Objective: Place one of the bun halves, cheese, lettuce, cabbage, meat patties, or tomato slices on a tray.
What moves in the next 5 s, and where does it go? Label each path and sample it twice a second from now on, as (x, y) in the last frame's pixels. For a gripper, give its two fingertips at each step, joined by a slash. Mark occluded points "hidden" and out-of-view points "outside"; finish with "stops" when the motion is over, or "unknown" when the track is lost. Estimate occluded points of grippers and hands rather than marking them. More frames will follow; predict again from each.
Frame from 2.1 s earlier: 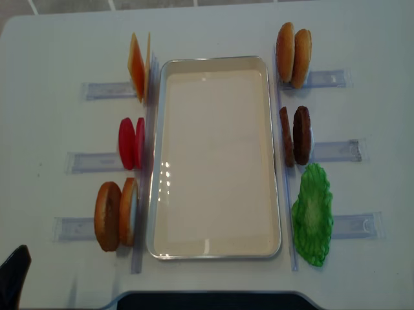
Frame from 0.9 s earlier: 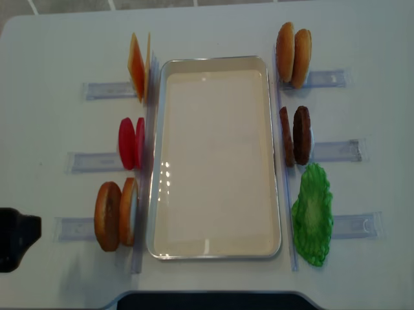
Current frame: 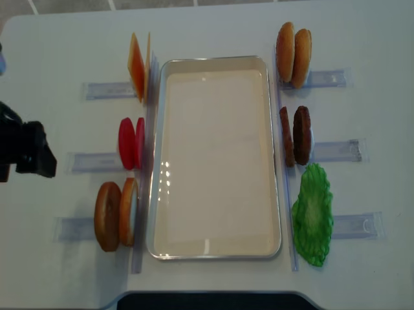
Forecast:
robot's left gripper: outside/(46, 173) outside/(50, 177) (21, 185)/(73, 177) (55, 192)/(108, 183) (85, 203)/(138, 196) (103, 201)/(153, 193) (108, 204)/(157, 197) (108, 211)/(157, 207) (102, 214)/(143, 213) (114, 213)/(123, 213) (109, 211)/(118, 211)

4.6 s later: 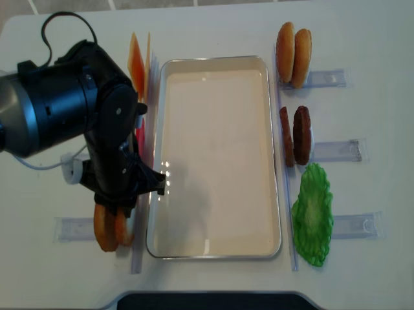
bun half with white cut face: (125, 212) (127, 203) (131, 192) (158, 180) (195, 173) (213, 173) (218, 177) (219, 180) (217, 183) (215, 186) (213, 189)
robot's left gripper: (114, 213)/(123, 213) (110, 206)/(119, 207) (116, 191)/(126, 190) (164, 176)/(173, 174) (193, 165)/(200, 161) (216, 173)/(222, 169) (220, 177)/(227, 174) (221, 180)/(227, 177) (220, 183)/(227, 178) (206, 192)/(234, 176) (197, 190)/(232, 173)

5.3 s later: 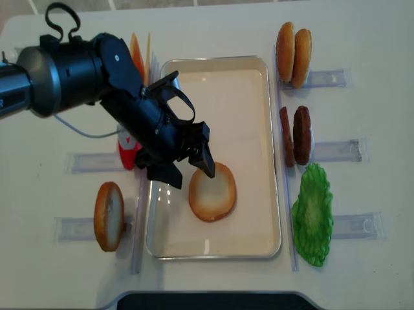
robot's left gripper: (192, 182)/(229, 167) (166, 169)/(208, 160) (162, 165)/(205, 159) (120, 139)/(163, 132) (50, 117)/(94, 109) outside/(35, 99) outside/(22, 148) outside/(24, 233) outside/(29, 240) outside/(20, 237) outside/(26, 237)

